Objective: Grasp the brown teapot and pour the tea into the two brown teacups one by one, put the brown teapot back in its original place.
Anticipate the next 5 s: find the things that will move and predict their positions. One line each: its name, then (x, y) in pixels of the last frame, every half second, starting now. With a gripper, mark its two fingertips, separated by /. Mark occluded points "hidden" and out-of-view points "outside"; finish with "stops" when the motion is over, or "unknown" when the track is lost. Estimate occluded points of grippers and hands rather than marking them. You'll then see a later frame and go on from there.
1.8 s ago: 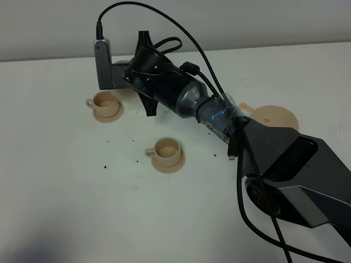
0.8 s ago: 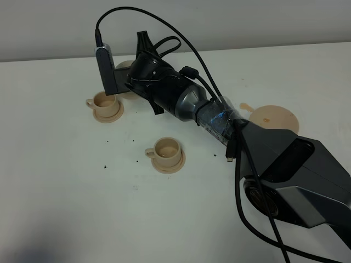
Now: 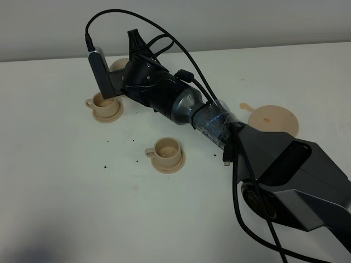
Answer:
brown teapot: (129, 78) (129, 76) (130, 74) (129, 73) (126, 73) (124, 72) (125, 71) stops
black robot gripper: (148, 74)/(146, 68) (148, 71)/(146, 66) (148, 69)/(146, 63) (147, 68)/(145, 62) (145, 67)/(142, 62) (142, 65)/(139, 60) (143, 64)/(140, 58) stops

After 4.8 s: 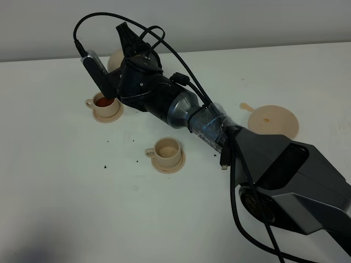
brown teapot: (127, 70) (127, 70) (126, 70) (128, 74) (134, 84) (143, 91) (143, 100) (151, 103) (166, 100) (183, 107) (201, 132)
black robot gripper: (144, 62)/(141, 57) (144, 63)/(142, 58) (144, 64)/(142, 59) (146, 71)/(145, 65) (153, 84)/(153, 78) (162, 96)/(163, 90) (163, 107)/(165, 101) (172, 110)/(174, 105) (188, 108)/(190, 102) (206, 115)/(209, 109) (224, 140)/(227, 133)

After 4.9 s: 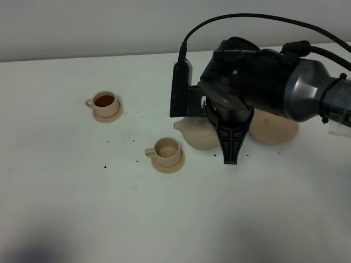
brown teapot: (201, 130) (198, 137) (197, 136) (195, 135) (194, 131) (193, 126) (193, 124) (193, 123) (193, 120) (192, 119) (191, 118)
black robot gripper: (225, 139)/(228, 133) (221, 141)/(223, 134) (219, 136)/(218, 129) (217, 130)/(215, 124) (214, 122)/(212, 116) (212, 115)/(209, 110) (212, 112)/(208, 107) (211, 110)/(207, 106) (209, 108)/(205, 103) (208, 106)/(204, 102) (207, 104)/(202, 100)

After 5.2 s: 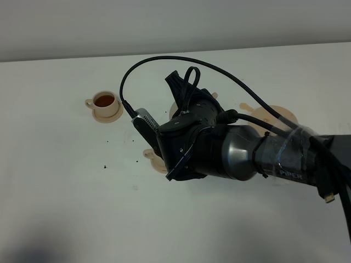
brown teapot: (191, 117) (191, 117) (190, 116) (190, 116) (191, 117) (192, 122) (198, 130) (200, 138) (210, 135) (243, 120) (280, 110)
black robot gripper: (206, 104)/(202, 100) (206, 103)/(201, 99) (205, 101)/(201, 98) (205, 101)/(201, 98) (206, 104)/(202, 100) (211, 112)/(207, 107) (219, 129)/(219, 123) (221, 147)/(224, 141) (231, 147)/(234, 141) (263, 133)/(267, 128) (296, 124)/(300, 119)

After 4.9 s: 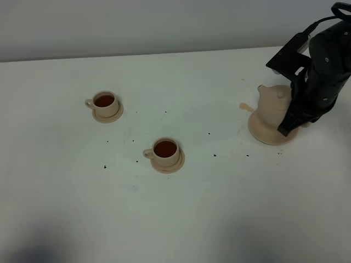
brown teapot: (281, 108) (276, 116) (274, 118) stops
black robot gripper: (298, 122)/(302, 117) (292, 130)/(296, 125) (287, 133)/(294, 127) (290, 139)/(308, 128) (311, 145)/(338, 129) outside outside outside outside outside outside

